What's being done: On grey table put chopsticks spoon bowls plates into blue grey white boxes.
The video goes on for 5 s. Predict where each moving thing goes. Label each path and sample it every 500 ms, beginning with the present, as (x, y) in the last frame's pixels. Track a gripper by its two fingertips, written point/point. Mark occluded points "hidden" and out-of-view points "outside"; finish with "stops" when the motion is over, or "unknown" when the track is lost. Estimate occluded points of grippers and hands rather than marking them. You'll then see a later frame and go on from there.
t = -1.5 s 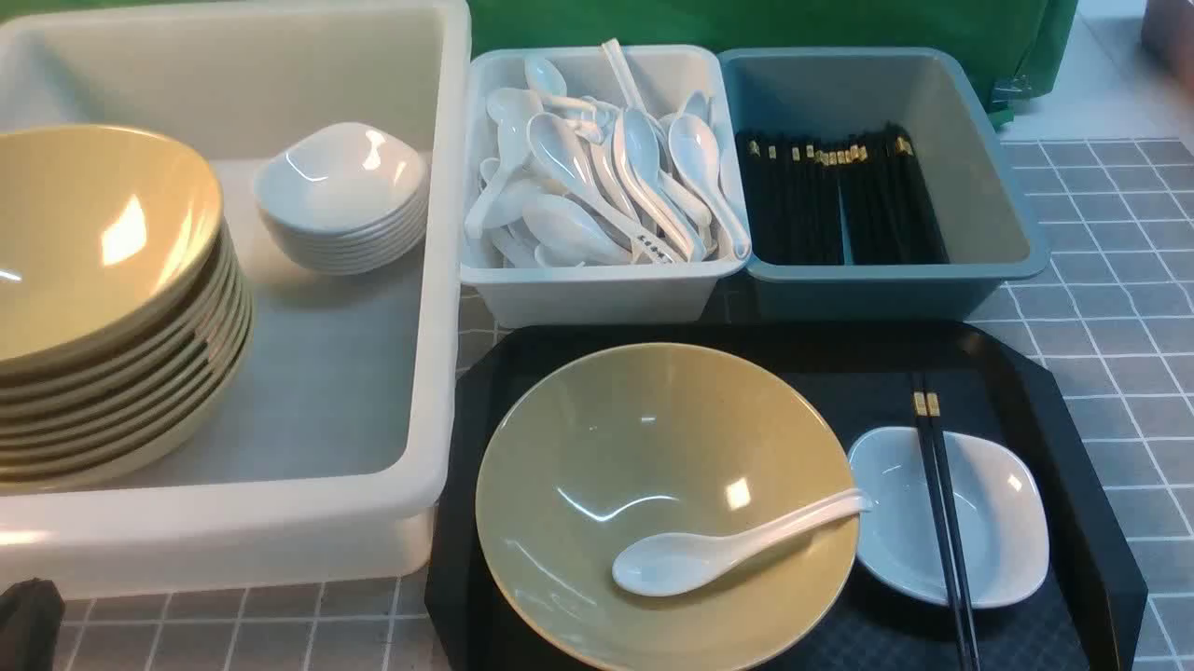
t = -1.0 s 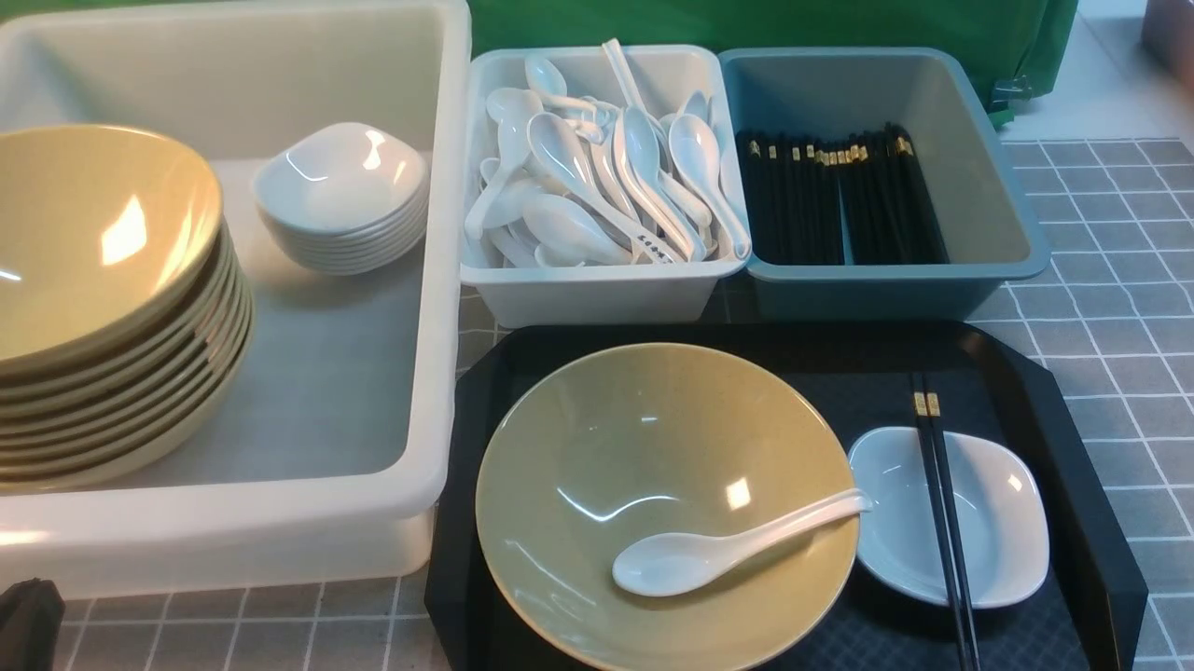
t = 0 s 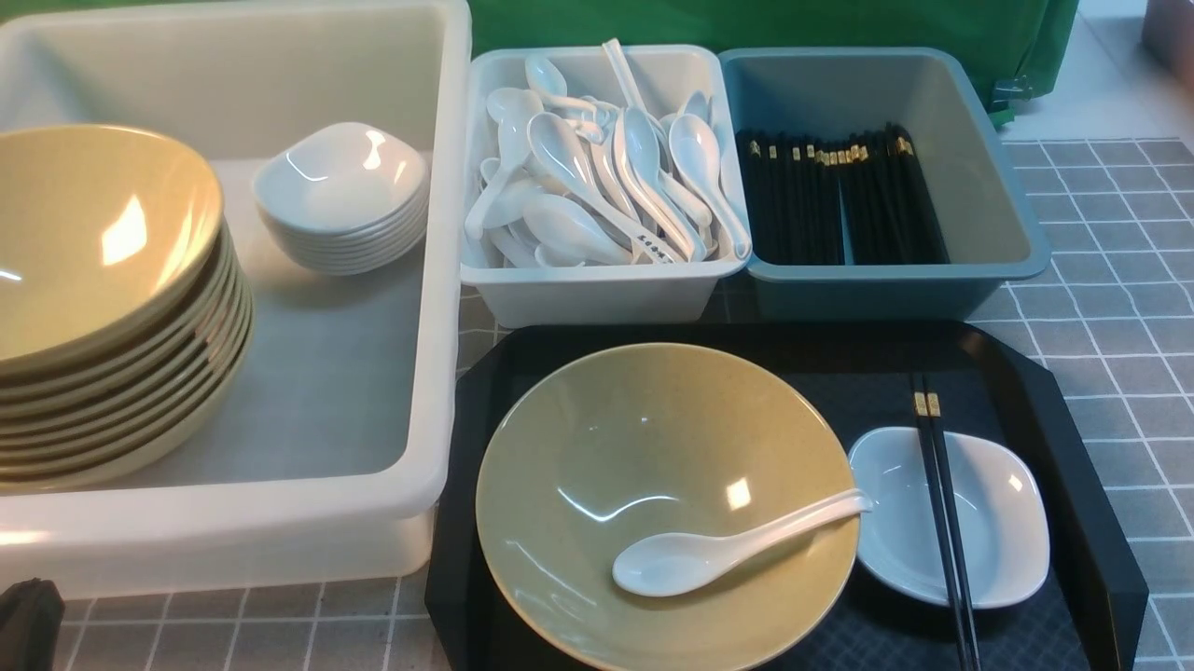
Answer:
pair of black chopsticks: (946, 524) (946, 524) (946, 524) (946, 524) (946, 524) (946, 524) (946, 524) (946, 524) (946, 524) (957, 520) (970, 477)
robot's left gripper: (39, 598)/(39, 598) (37, 598)/(37, 598) (55, 586)/(55, 586) (107, 536)/(107, 536) (158, 531)/(158, 531) (62, 502)/(62, 502) (295, 416)/(295, 416) (510, 471)/(510, 471) (531, 434)/(531, 434) (531, 433)/(531, 434) (524, 443)/(524, 444)
robot's right gripper: outside outside outside outside outside outside (1058, 510)/(1063, 507) (945, 497)/(996, 483) (916, 522)/(981, 508) (929, 512)/(958, 506) (947, 485)/(969, 479)

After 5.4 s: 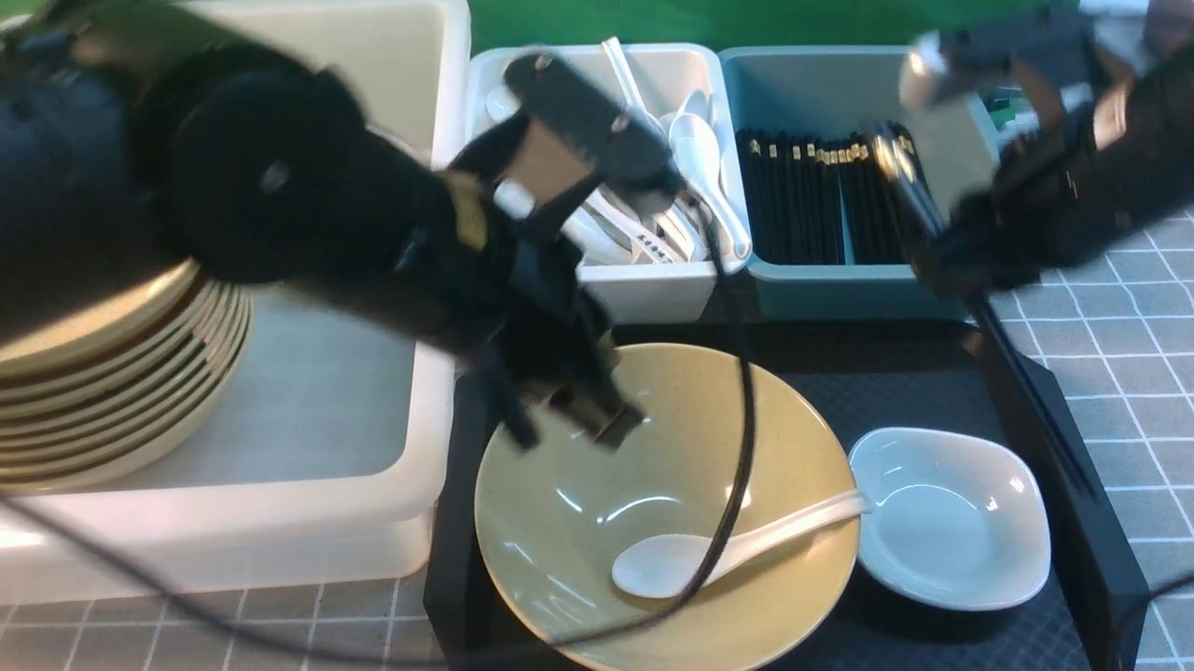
pair of black chopsticks: (983, 311) (911, 127) (912, 164) (918, 206) (916, 205) hidden hidden (916, 205) stops
white soup spoon: (731, 548) (731, 548) (731, 548) (731, 548) (731, 548) (719, 508) (687, 408) (659, 313) (643, 236) (627, 160) (618, 114)
robot's left gripper: (595, 358)/(595, 358) (538, 102)/(538, 102) (556, 129)/(556, 129) (493, 176)/(493, 177) (379, 415)/(379, 416) (382, 515)/(382, 516) (381, 499)/(381, 499) (392, 344)/(392, 344) (477, 171)/(477, 171) (480, 209)/(481, 209) (525, 247)/(573, 281)
robot's right gripper: (935, 286)/(959, 278) (867, 38)/(889, 34) (845, 137)/(880, 135) (848, 151)/(903, 124) (772, 428)/(788, 360) (737, 560)/(732, 492) (751, 565)/(749, 541) (667, 270)/(674, 247) (622, 115)/(641, 106) (626, 65)/(700, 32) (732, 19)/(756, 2)

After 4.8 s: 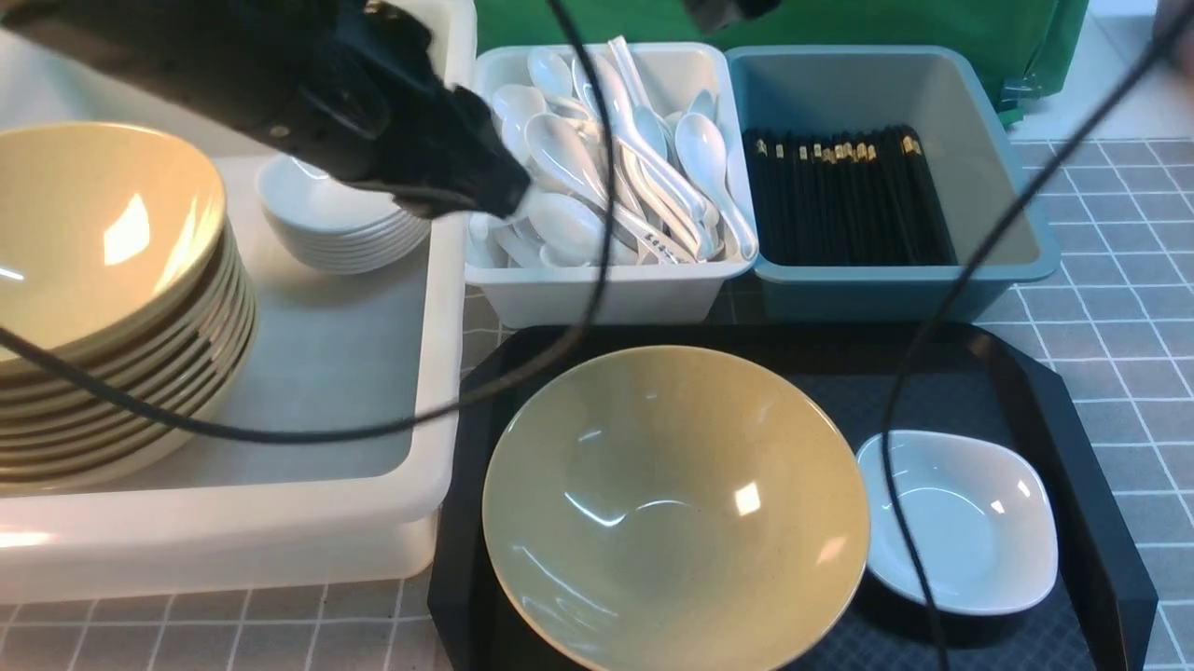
large tan bowl: (675, 511) (684, 517) (692, 523) (509, 415) (197, 231) (15, 149) (31, 217) (34, 227) stops
small white dish: (950, 518) (950, 518) (950, 518) (950, 518) (950, 518) (950, 518) (950, 518) (950, 518) (950, 518) (950, 518) (792, 298)
robot's left gripper: (505, 187)/(527, 201) (551, 282)/(614, 331) (612, 380)/(648, 426) (576, 269)/(578, 270) outside outside outside outside (725, 321)/(794, 360) (840, 425)/(900, 463) (887, 406)/(889, 407)
robot's right gripper: (705, 16)/outside (863, 165)/(871, 156) (1085, 405)/(1094, 395) (1009, 388)/(1018, 376) (792, 422)/(799, 408) (750, 444)/(757, 428) (752, 443)/(758, 427) (892, 315)/(903, 298) outside outside outside

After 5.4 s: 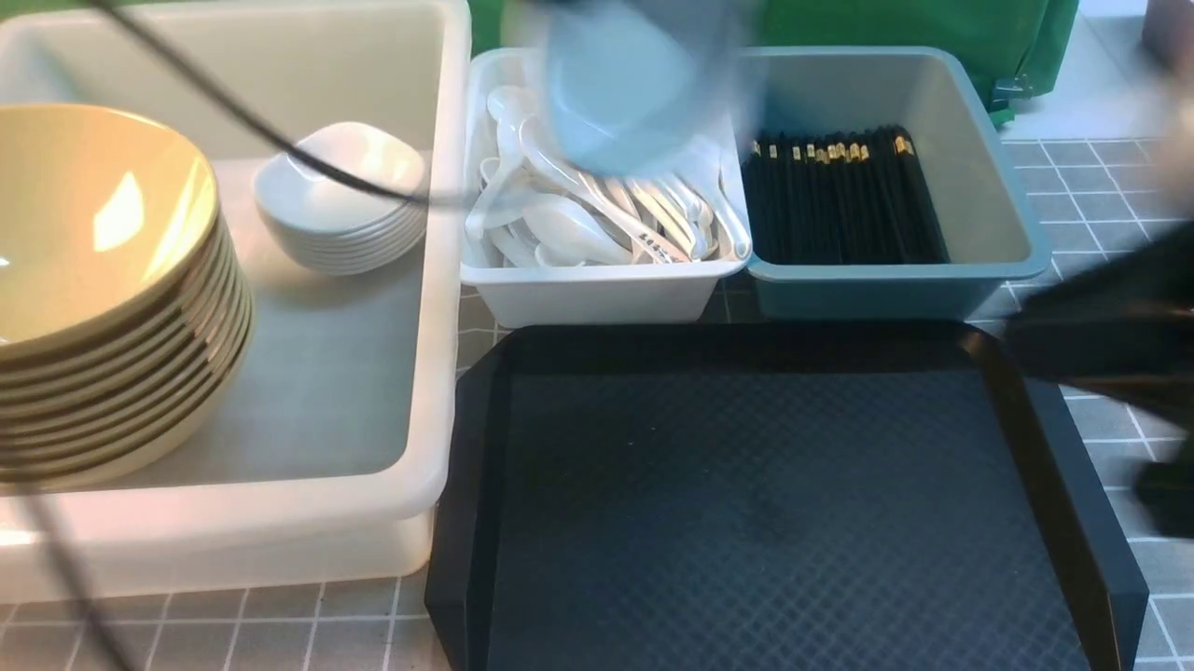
small white dish: (634, 78) (259, 26) (325, 136) (317, 153) (334, 167) stops
robot's left gripper: outside outside (272, 96)/(279, 96) (254, 91)/(327, 104) (231, 33)/(288, 46) outside outside outside outside stops
robot's right gripper: (1004, 345)/(1019, 324) (752, 209)/(768, 188) (719, 166)/(735, 143) (733, 189)/(748, 166) (734, 192)/(750, 168) (822, 132)/(842, 104) (1057, 53)/(1086, 20) (1160, 179)/(1187, 138) (1148, 186)/(1179, 140) (1128, 242)/(1158, 193) outside

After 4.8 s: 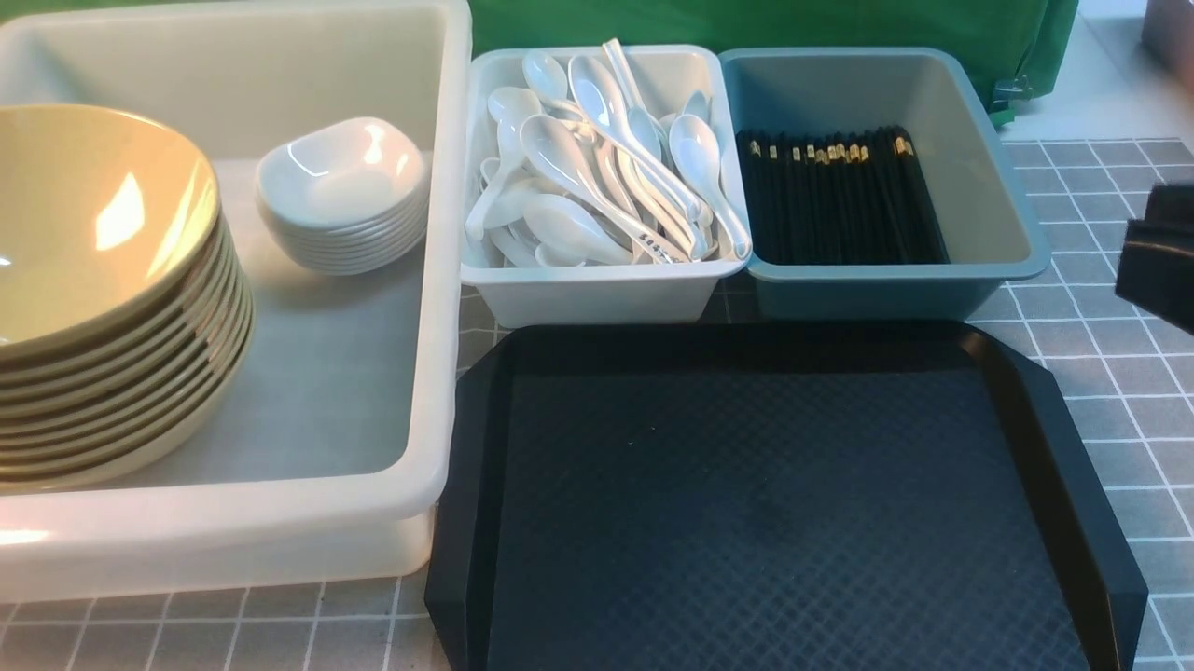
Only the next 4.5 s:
robot's left gripper: outside outside outside outside outside outside (26, 559)/(27, 559) (49, 598)/(50, 598) stops
robot's right gripper: (1129, 264)/(1150, 228) outside outside outside stops

